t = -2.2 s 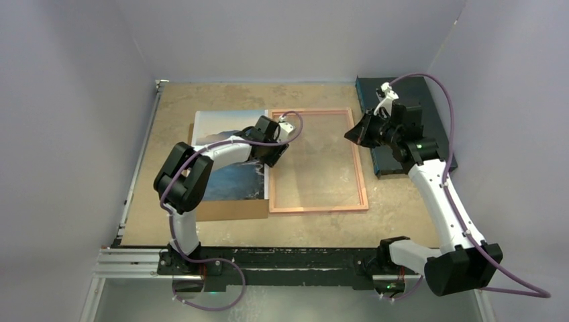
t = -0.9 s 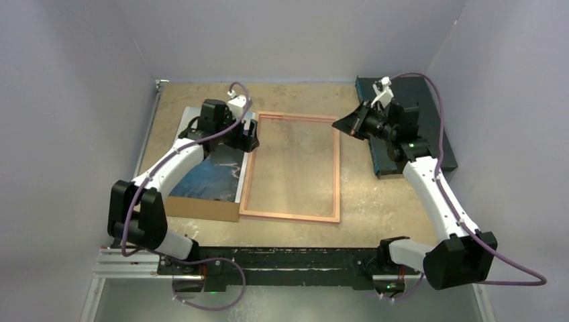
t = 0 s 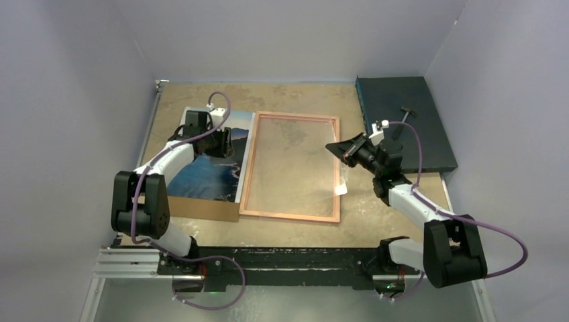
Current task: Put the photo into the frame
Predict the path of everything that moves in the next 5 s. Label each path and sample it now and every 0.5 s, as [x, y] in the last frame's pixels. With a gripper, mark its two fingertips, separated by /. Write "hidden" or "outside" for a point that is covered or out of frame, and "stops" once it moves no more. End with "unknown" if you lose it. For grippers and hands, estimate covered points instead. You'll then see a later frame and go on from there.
robot's left gripper: [225, 151]/[233, 152] [237, 160]/[241, 162] [243, 167]/[245, 167] [245, 167]/[247, 167] stops

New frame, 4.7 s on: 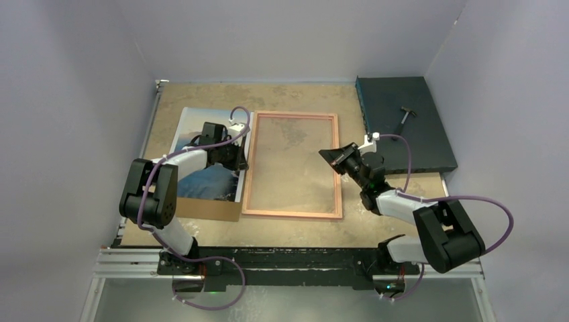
robot's right gripper: [319, 151]/[319, 151] [313, 144]/[313, 144] [315, 147]/[315, 147] [319, 151]/[320, 151] [316, 157]/[319, 159] [306, 153]/[322, 161] [306, 153]/[323, 160] [309, 153]/[315, 156] [309, 153]/[315, 156] [302, 153]/[322, 160] [308, 162]/[330, 167]

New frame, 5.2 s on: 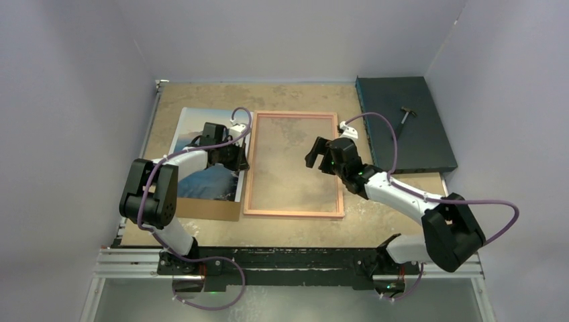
robot's right gripper: [306, 158]/[329, 163] [305, 163]/[328, 167] [304, 162]/[328, 165] [302, 155]/[322, 159] [300, 162]/[324, 166] [305, 168]/[329, 171] [307, 171]/[331, 173] [309, 168]/[334, 170] stops

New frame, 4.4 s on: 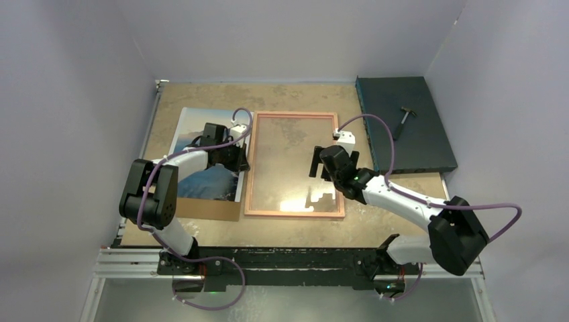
robot's left gripper: [249, 168]/[250, 168] [250, 171]/[251, 171] [211, 114]/[220, 118] [155, 140]/[168, 140] [160, 165]/[172, 166] [160, 166]/[172, 167] [156, 163]/[168, 164] [157, 164]/[166, 165] [161, 163]/[168, 164] stops
robot's right gripper: [314, 166]/[339, 169] [313, 167]/[338, 170] [266, 134]/[289, 137] [203, 151]/[229, 147] [222, 159]/[247, 157] [224, 167]/[247, 164] [227, 165]/[251, 164] [227, 157]/[251, 158] [225, 155]/[248, 157] [225, 158]/[247, 159] [217, 170]/[239, 169]

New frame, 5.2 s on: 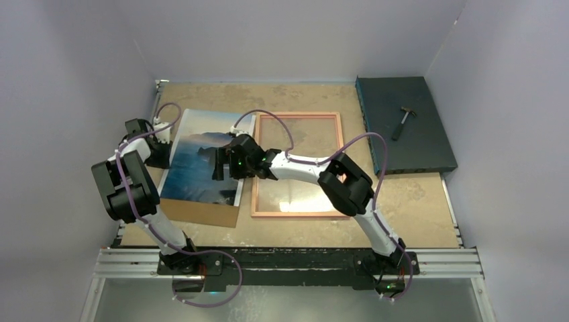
robot's left gripper: [163, 166]/[169, 167] [158, 157]/[167, 158] [172, 166]/[180, 167] [170, 166]/[179, 168] [164, 154]/[181, 156] [168, 158]/[182, 158] [169, 160]/[177, 160] stops
robot's right gripper: [215, 176]/[237, 174] [211, 139]/[234, 137] [225, 145]/[248, 143] [234, 140]/[256, 139] [235, 140]/[257, 140] [230, 141]/[252, 142] [230, 145]/[251, 146] [227, 154]/[249, 155] [231, 145]/[254, 145] [231, 141]/[253, 143] [236, 135]/[258, 136]

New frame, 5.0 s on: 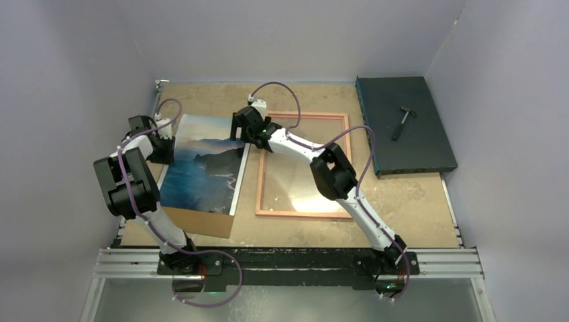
blue seascape photo: [204, 164] [205, 163] [205, 161] [204, 161] [203, 164] [200, 164] [212, 148] [227, 131] [227, 133] [223, 134] [218, 134]
robot's left gripper: [167, 162]/[173, 163] [167, 162]/[173, 163] [167, 162]/[173, 163] [167, 162]/[173, 163] [167, 162]/[173, 163] [167, 164]/[175, 165] [172, 115]/[194, 125] [220, 127]/[239, 143] [219, 144]/[233, 156] [223, 143]/[226, 145] [223, 134]/[224, 135]
robot's right gripper: [236, 134]/[258, 136] [230, 128]/[251, 130] [227, 130]/[246, 133] [224, 133]/[240, 139] [223, 134]/[235, 144] [226, 142]/[227, 142] [233, 125]/[233, 125] [244, 109]/[244, 109] [242, 110]/[242, 110] [241, 112]/[241, 112] [235, 114]/[254, 126]

